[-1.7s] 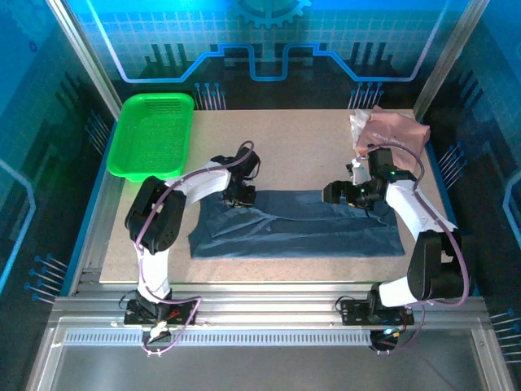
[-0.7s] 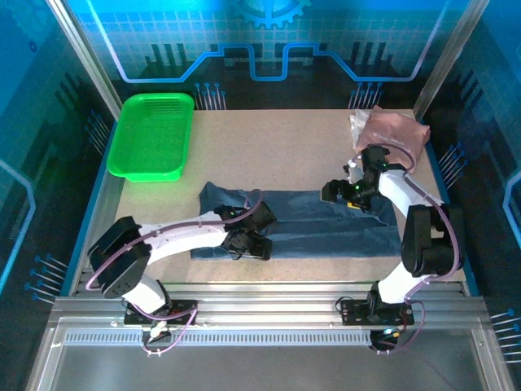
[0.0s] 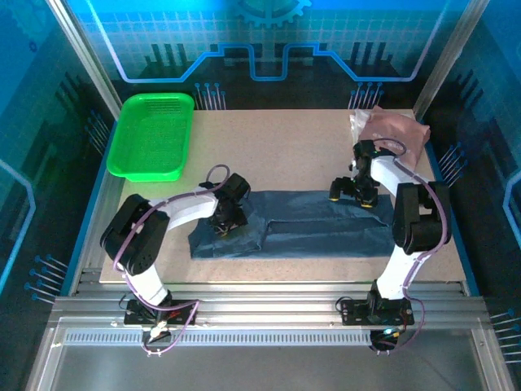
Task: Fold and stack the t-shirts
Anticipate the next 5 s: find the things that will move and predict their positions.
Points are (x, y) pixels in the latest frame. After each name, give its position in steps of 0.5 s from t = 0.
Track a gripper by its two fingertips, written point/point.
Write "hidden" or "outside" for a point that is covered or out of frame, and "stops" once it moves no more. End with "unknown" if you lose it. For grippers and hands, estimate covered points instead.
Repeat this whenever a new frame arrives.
dark blue t-shirt: (295, 223) (292, 222) (290, 221) (285, 217) (286, 212) (287, 197) (278, 195) (265, 193) (257, 192) stops
robot's left gripper: (226, 231)/(240, 225) (217, 229)/(230, 222) (218, 225)/(231, 219) (215, 218)/(231, 214) (219, 205)/(235, 202) (227, 170)/(242, 164) (246, 144)/(257, 136) (244, 129)/(251, 119) (243, 123)/(252, 107) (219, 157)/(236, 146) (209, 260)/(224, 251)
robot's right gripper: (335, 199)/(361, 204) (363, 208)/(389, 216) (376, 206)/(394, 214) (387, 187)/(406, 197) (361, 200)/(366, 202) (344, 217)/(348, 218) (312, 231)/(316, 232) (277, 237)/(281, 239) (256, 232)/(271, 241) (288, 240)/(310, 241) (292, 262)/(310, 263)

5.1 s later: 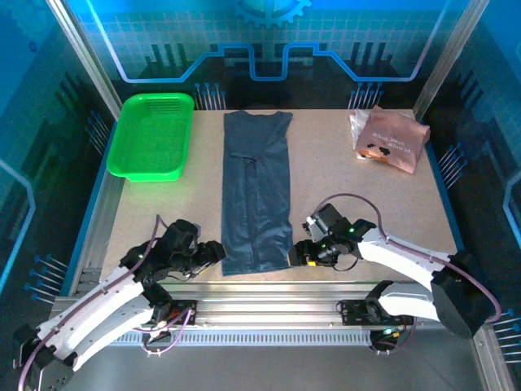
dark blue t-shirt: (257, 192) (257, 192) (257, 192) (257, 192) (258, 196) (258, 191) (258, 180) (258, 173) stops
robot's left gripper: (210, 263)/(224, 255) (219, 269)/(230, 261) (222, 271)/(230, 267) (225, 270)/(226, 269) (234, 261)/(235, 260) (231, 269)/(231, 268) (229, 224)/(229, 224) (224, 179)/(224, 179) (228, 170)/(228, 170) (221, 146)/(232, 134) (205, 191)/(219, 175)
robot's right gripper: (291, 262)/(309, 263) (287, 259)/(303, 261) (288, 259)/(302, 261) (295, 261)/(297, 261) (291, 262)/(291, 262) (299, 270)/(299, 270) (291, 219)/(291, 219) (289, 181)/(289, 181) (288, 173)/(288, 173) (283, 140)/(294, 148) (294, 184)/(310, 193)

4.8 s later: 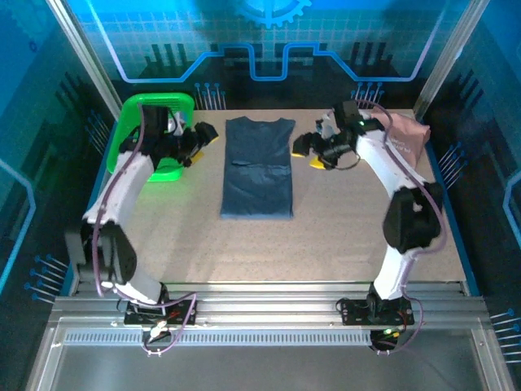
dark blue t-shirt: (258, 169) (258, 169) (258, 169) (258, 170) (257, 174) (257, 185) (256, 195) (257, 195) (256, 185) (255, 180) (255, 180)
robot's left gripper: (203, 153)/(217, 137) (212, 222)/(225, 205) (224, 222)/(234, 209) (232, 207)/(233, 206) (227, 219)/(227, 219) (227, 250)/(228, 250) (228, 220)/(228, 220) (228, 190)/(228, 190) (231, 174)/(231, 173) (224, 151)/(237, 130) (216, 148)/(233, 131)
robot's right gripper: (293, 154)/(309, 164) (284, 206)/(299, 214) (278, 209)/(289, 215) (281, 207)/(282, 208) (287, 219)/(287, 220) (292, 247)/(292, 248) (288, 204)/(289, 205) (285, 183)/(286, 183) (284, 171)/(285, 171) (290, 135)/(298, 147) (286, 151)/(305, 156)

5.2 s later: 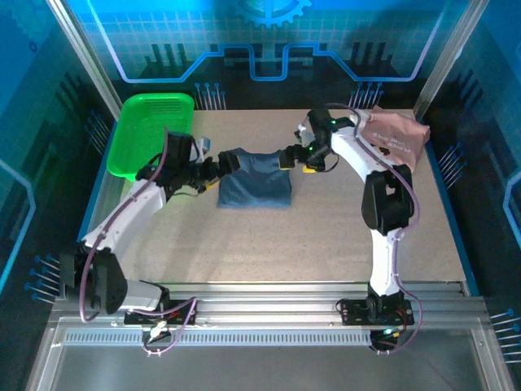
dark blue t-shirt: (255, 180) (255, 178) (263, 173) (305, 153) (352, 131) (370, 125) (378, 126) (384, 135) stops
robot's left gripper: (219, 178)/(238, 165) (201, 201)/(222, 190) (179, 207)/(202, 196) (186, 201)/(209, 191) (189, 197)/(212, 188) (189, 199)/(213, 191) (187, 203)/(212, 194) (179, 214)/(206, 206) (175, 211)/(202, 202) (159, 214)/(188, 207) (159, 197)/(187, 193)
robot's right gripper: (282, 168)/(302, 170) (268, 168)/(288, 169) (277, 167)/(278, 167) (320, 126)/(322, 126) (357, 107)/(358, 106) (378, 103)/(380, 103) (396, 105)/(397, 105) (402, 108)/(428, 116) (409, 116)/(438, 126) (359, 199)/(388, 205) (346, 189)/(373, 190)

